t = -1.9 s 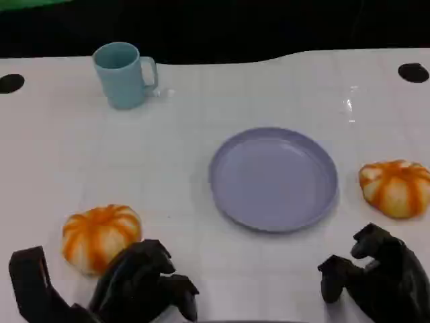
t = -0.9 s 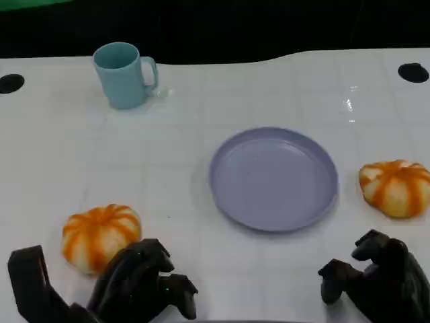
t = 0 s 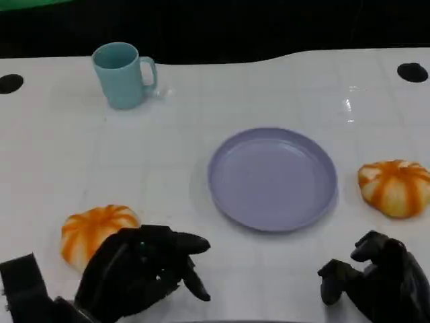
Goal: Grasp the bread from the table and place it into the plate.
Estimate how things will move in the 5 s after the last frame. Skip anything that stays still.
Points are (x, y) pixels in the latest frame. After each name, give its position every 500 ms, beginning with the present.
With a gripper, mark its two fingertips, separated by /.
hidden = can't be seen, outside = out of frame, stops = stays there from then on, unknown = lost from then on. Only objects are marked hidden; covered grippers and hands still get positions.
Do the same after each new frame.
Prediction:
orange striped bread bun: (101, 240) (101, 240) (101, 240) (101, 240) (101, 240) (101, 238) (101, 230) (100, 223) (98, 227) (96, 227) (101, 213)
left gripper: (175, 286)/(208, 299) (182, 287)/(202, 197) (175, 283)/(179, 168) (159, 273)/(166, 171) (131, 280)/(150, 181) (110, 264)/(132, 198) (104, 255)/(126, 197) (97, 246)/(121, 195) (96, 250)/(122, 207) (99, 252)/(121, 213) (110, 238)/(125, 201)

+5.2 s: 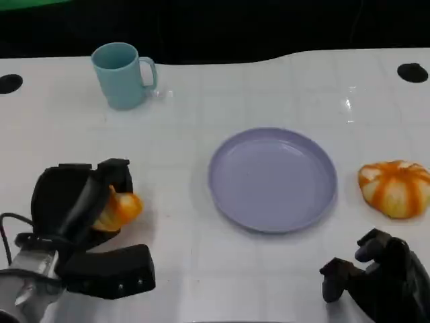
orange striped bread bun: (105, 205) (116, 184) (163, 155) (208, 150) (239, 159) (254, 162) (245, 175) (241, 179) stops
left gripper: (117, 229)/(129, 192) (130, 207)/(140, 172) (179, 178)/(188, 145) (211, 175)/(230, 139) (228, 187)/(253, 153) (231, 190)/(272, 155) (210, 189)/(292, 117) (193, 196)/(295, 115) (181, 236)/(274, 139) (170, 308)/(234, 195) (158, 322)/(191, 262)
right gripper: (370, 322)/(330, 301) (371, 322)/(331, 303) (371, 322)/(332, 305) (371, 322)/(332, 306) (372, 322)/(333, 308) (372, 322)/(334, 311) (371, 322)/(332, 310) (370, 322)/(330, 308) (371, 322)/(331, 312) (373, 322)/(334, 317) (373, 322)/(334, 316)

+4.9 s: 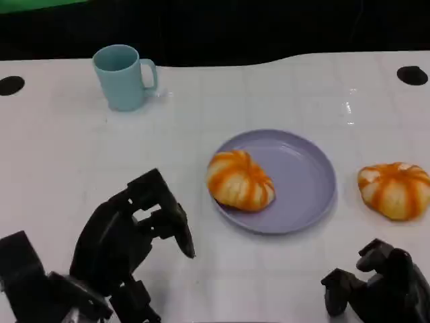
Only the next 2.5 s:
left gripper: (161, 322)/(193, 257) (144, 322)/(181, 280) (147, 322)/(174, 252) (147, 321)/(173, 244) (162, 322)/(172, 208) (173, 322)/(171, 182)

